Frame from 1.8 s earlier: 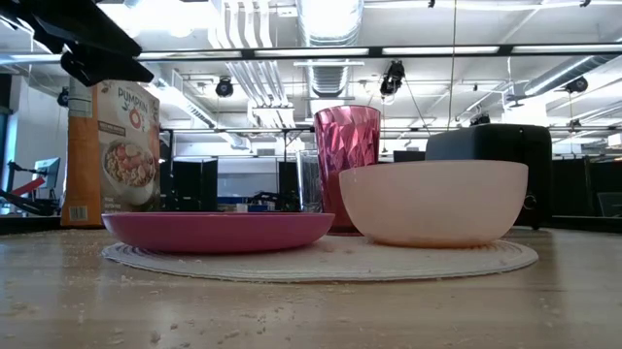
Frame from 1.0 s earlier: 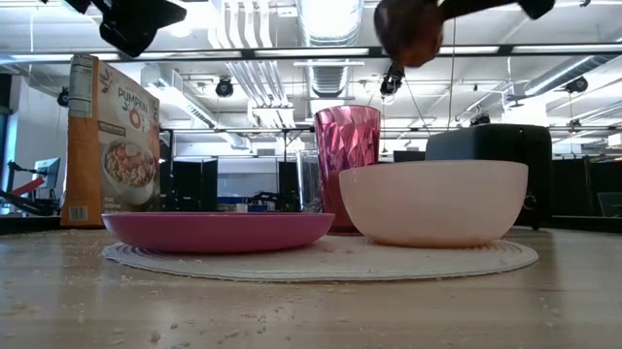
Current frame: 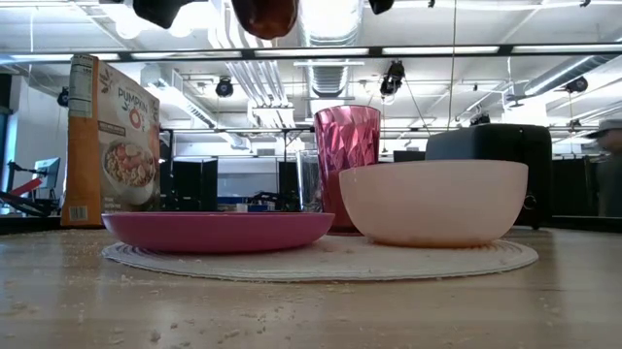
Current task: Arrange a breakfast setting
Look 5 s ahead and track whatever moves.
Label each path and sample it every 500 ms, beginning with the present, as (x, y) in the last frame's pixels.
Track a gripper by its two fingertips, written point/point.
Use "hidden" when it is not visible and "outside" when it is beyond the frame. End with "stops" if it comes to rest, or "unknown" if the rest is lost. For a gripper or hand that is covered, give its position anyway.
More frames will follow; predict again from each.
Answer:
dark red apple: (266, 6) (268, 2) (258, 0) (244, 0) hidden hidden hidden (237, 12) (250, 74) (263, 136) (274, 190)
robot's left gripper: outside outside outside outside outside outside outside (249, 3)/outside (264, 76)/(261, 63) (271, 163)/(276, 164) (266, 194)/(271, 197)
robot's right gripper: outside outside outside outside outside outside outside outside (369, 0)/(382, 23) (378, 12)/(390, 32) (379, 14)/(392, 33)

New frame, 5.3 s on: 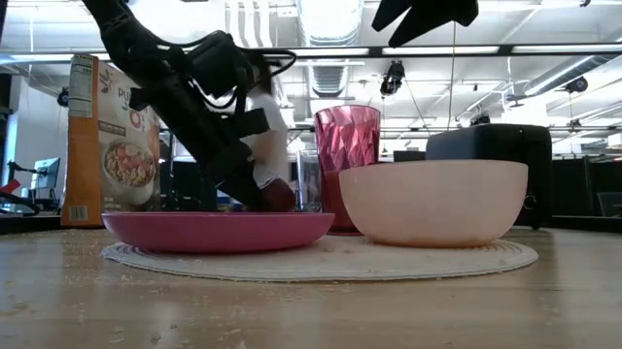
robot's left gripper: (261, 208)/(266, 213) (259, 209)/(264, 210) (261, 202)/(264, 203) (262, 145)/(263, 139) (238, 44)/(227, 19) (218, 23)/outside (209, 25)/(191, 3) (197, 27)/(179, 1) (182, 30)/(163, 7) stops
robot's right gripper: (379, 15)/(392, 34) (380, 15)/(391, 33) (380, 15)/(391, 33) (379, 14)/(390, 32) outside/(373, 22) (349, 41)/(364, 56) (341, 91)/(354, 100) (336, 119)/(349, 128) (327, 131)/(340, 140) (332, 136)/(337, 139) (335, 134)/(335, 134)

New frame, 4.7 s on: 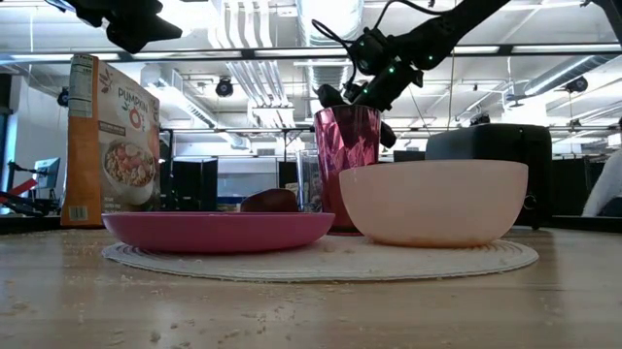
spoon with teal handle: (324, 180) (327, 161) (336, 118) (347, 79) (361, 51) (352, 34) (328, 24) (327, 26) (327, 28) (328, 34) (330, 39)
robot's left gripper: (181, 32)/(163, 10) (181, 33)/(163, 11) (184, 26)/(165, 3) (202, 7)/outside (202, 6)/outside outside (269, 1)/(274, 3) (316, 19)/(324, 21) (339, 35)/(342, 36) stops
robot's right gripper: (334, 137)/(335, 138) (337, 124)/(337, 124) (350, 89)/(350, 89) (358, 46)/(358, 46) (387, 16)/(387, 16) outside outside outside outside outside outside

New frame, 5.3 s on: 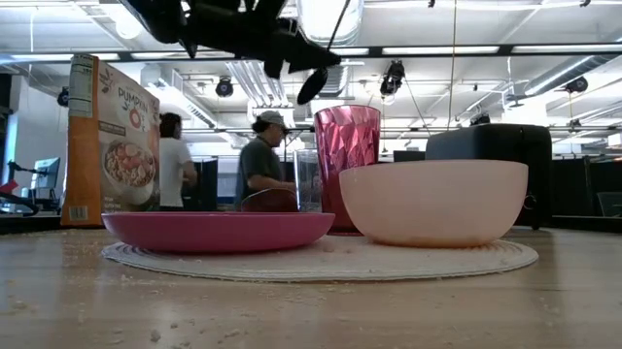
spoon with teal handle: (330, 43) (312, 47) (293, 51) (326, 45) (367, 50) (382, 59) (383, 63) (385, 58) (395, 47) (401, 43) (406, 40)
robot's left gripper: (340, 57)/(340, 57) (323, 71)/(323, 71) (282, 86)/(282, 86) (322, 65)/(322, 65) (365, 90)/(365, 90) (382, 79)/(382, 79) (379, 80)/(379, 80) (378, 78)/(378, 78) (386, 71)/(386, 71) (395, 62)/(395, 62) (398, 59)/(398, 59)
robot's right gripper: outside outside outside outside outside outside/(409, 6) outside/(409, 5) outside/(419, 10) outside/(428, 20) (418, 7)/(424, 18) (428, 21)/(428, 21)

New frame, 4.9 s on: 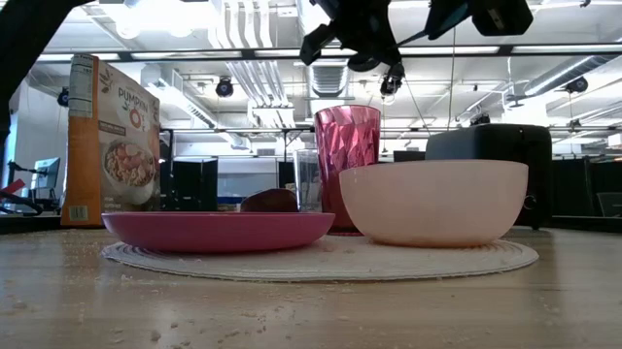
spoon with teal handle: (405, 41) (407, 39) (424, 51) (460, 72) (479, 94) (479, 137) (496, 167) (516, 189) (529, 213) (540, 233) (535, 239)
robot's left gripper: (397, 61)/(397, 61) (405, 52)/(400, 57) (407, 50)/(398, 60) (390, 60)/(384, 69) (347, 14)/(343, 18) outside outside outside outside stops
robot's right gripper: (427, 20)/(427, 21) (426, 19)/(426, 19) (441, 48)/(441, 48) (476, 66)/(476, 66) (494, 82)/(494, 82) (494, 126)/(494, 126) (514, 140)/(515, 140) (534, 158)/(534, 158) (539, 195)/(539, 195) (548, 215)/(552, 217) (561, 195)/(586, 212)

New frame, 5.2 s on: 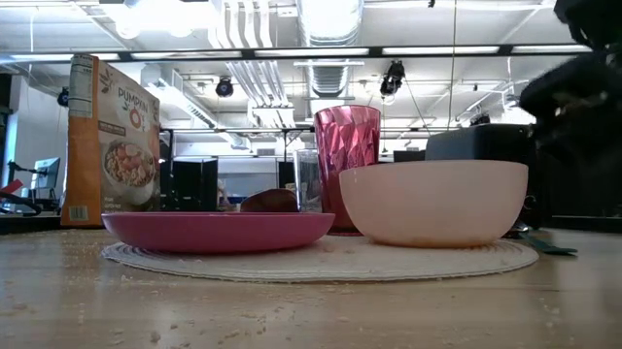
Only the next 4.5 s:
robot's left gripper: outside outside outside outside outside outside (174, 36)/(175, 28) (181, 71)/(182, 66) (178, 101)/(180, 96) (178, 109)/(181, 102)
robot's right gripper: (595, 184)/outside (569, 55)/(568, 79) (527, 84)/(522, 97) (509, 70)/(503, 81) (498, 79)/(493, 88) (494, 88)/(490, 96) (489, 105)/(489, 111) stops

